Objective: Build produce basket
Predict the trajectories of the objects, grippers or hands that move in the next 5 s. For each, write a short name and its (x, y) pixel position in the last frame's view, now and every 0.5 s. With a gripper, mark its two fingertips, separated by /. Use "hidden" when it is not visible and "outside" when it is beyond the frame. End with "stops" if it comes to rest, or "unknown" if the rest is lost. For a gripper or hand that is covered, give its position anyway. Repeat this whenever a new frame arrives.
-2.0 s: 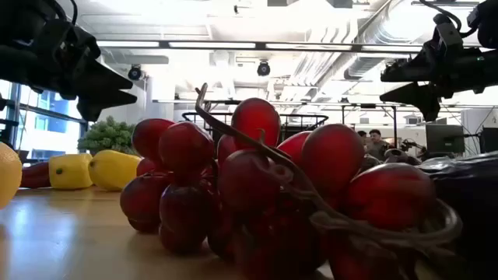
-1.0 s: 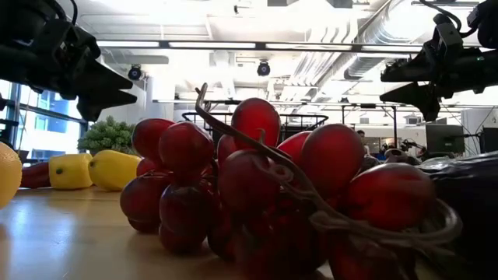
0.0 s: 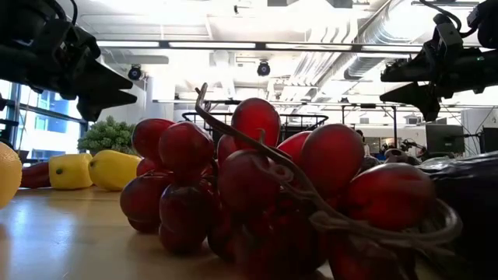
robot's right gripper: (379, 82)/(379, 99) (379, 82)/(379, 99) (379, 82)/(379, 99) (386, 73)/(379, 97) (392, 46)/(377, 77) (381, 36)/(366, 61) (372, 43)/(356, 67) (375, 66)/(343, 79) (349, 106)/(311, 106) (336, 167)/(298, 152) (332, 186)/(305, 171)

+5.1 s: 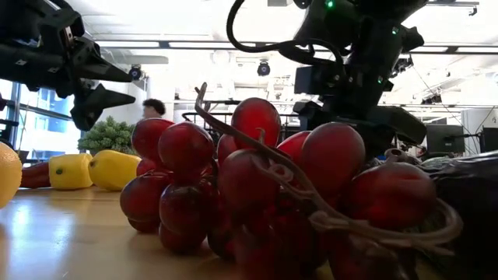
orange-yellow bell pepper: hidden hidden (304, 113) (296, 115) (288, 117) (280, 119) hidden hidden hidden hidden hidden
robot's left gripper: (136, 102)/(135, 85) (136, 102)/(134, 85) (136, 102)/(134, 83) (133, 105)/(126, 73) (136, 107)/(133, 76) (136, 108)/(133, 75) (143, 67)/(136, 31) (118, 83)/(120, 46) (65, 93)/(68, 42) outside outside
robot's right gripper: (331, 185)/(307, 172) (347, 171)/(331, 162) (302, 121)/(304, 120) (269, 80)/(278, 84) (269, 87)/(281, 89) (265, 123)/(278, 125) (268, 149)/(279, 149) (270, 152)/(282, 151) (271, 153)/(285, 152) (275, 154)/(290, 152) (268, 150)/(285, 150)

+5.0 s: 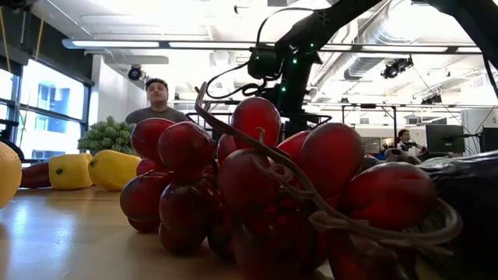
orange oval fruit: hidden hidden hidden hidden hidden hidden hidden (69, 54) (130, 52) (170, 56) (191, 52)
robot's left gripper: outside outside outside outside outside outside outside (95, 83)/(110, 56) (145, 70)/(157, 49) (174, 68)/(186, 51) (191, 58)/(201, 45)
robot's right gripper: (268, 150)/(285, 150) (262, 130)/(279, 135) (262, 123)/(279, 129) (265, 125)/(282, 130) (269, 126)/(285, 131) (271, 123)/(287, 128) (265, 98)/(281, 106) (258, 82)/(273, 92) (256, 78)/(268, 90) (249, 66)/(254, 82) (257, 77)/(263, 89)

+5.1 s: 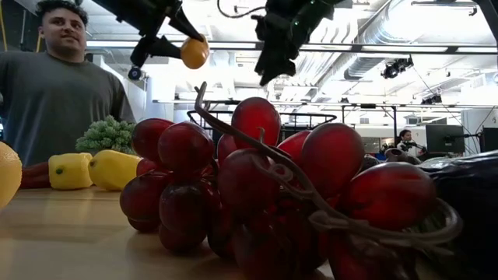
orange oval fruit: (195, 51) (211, 44) (217, 40) (220, 38) (221, 37) (222, 37) (234, 53) (256, 71) (277, 100) (289, 124) (294, 134)
robot's left gripper: (192, 56)/(202, 43) (208, 47)/(217, 32) (213, 47)/(222, 33) (216, 41)/(224, 26) (216, 41)/(224, 25) (215, 43)/(225, 24) (214, 48)/(226, 24) (211, 60)/(225, 40) (202, 71)/(216, 55) (194, 76)/(207, 63) (196, 76)/(207, 61)
robot's right gripper: (255, 69)/(260, 82) (241, 29)/(244, 46) (230, 25)/(238, 42) (219, 32)/(230, 47) (216, 39)/(226, 52) (219, 42)/(225, 51) (232, 59)/(239, 65) (258, 80)/(266, 85) (277, 110)/(287, 113) (288, 136)/(300, 138) (280, 137)/(297, 142)

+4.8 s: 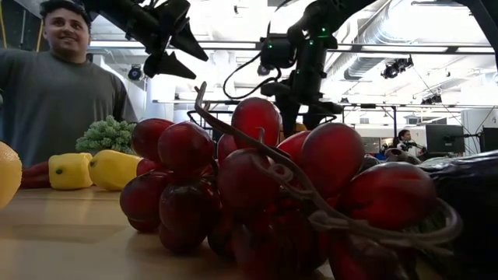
robot's left gripper: (196, 76)/(207, 62) (194, 77)/(204, 64) (191, 76)/(198, 60) (197, 61)/(191, 47) (181, 59)/(166, 37) (130, 79)/(117, 49) (103, 80)/(82, 50) (104, 81)/(82, 50) (104, 81)/(82, 51) (103, 81)/(81, 52) (102, 86)/(83, 63)
robot's right gripper: (286, 139)/(303, 143) (279, 136)/(297, 142) (261, 113)/(279, 121) (254, 73)/(272, 81) (252, 45)/(271, 57) (251, 18)/(271, 37) (243, 35)/(270, 58) (237, 101)/(270, 113) (239, 154)/(274, 157) (243, 173)/(274, 173) (253, 150)/(275, 152)

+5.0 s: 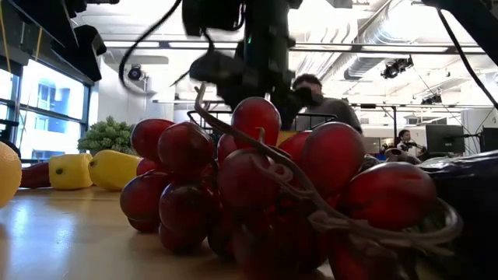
yellow lemon: (271, 150) (256, 82) (262, 76) (276, 107) (282, 128) (281, 135) hidden hidden hidden hidden hidden
yellow mango: (118, 170) (118, 170) (118, 170) (118, 170) (118, 170) (118, 170) (118, 170) (120, 171) (126, 172) (134, 171) (143, 170)
yellow bell pepper: (71, 171) (71, 171) (71, 171) (71, 171) (71, 171) (71, 171) (71, 171) (69, 171) (59, 170) stops
robot's left gripper: (102, 86)/(83, 63) (103, 95)/(95, 77) (126, 98)/(133, 83) (132, 101)/(146, 86) (122, 101)/(144, 81) (112, 104)/(139, 80) (112, 113)/(143, 86) (109, 147)/(141, 131) (114, 175)/(144, 169) (134, 173)/(160, 170) (145, 171)/(159, 171)
robot's right gripper: (253, 150)/(275, 152) (241, 75)/(261, 86) (253, 75)/(268, 81) (266, 109)/(278, 112) (268, 129)/(277, 130) (271, 138)/(279, 138) (269, 125)/(279, 126) (260, 107)/(271, 110) (263, 107)/(274, 110) stops

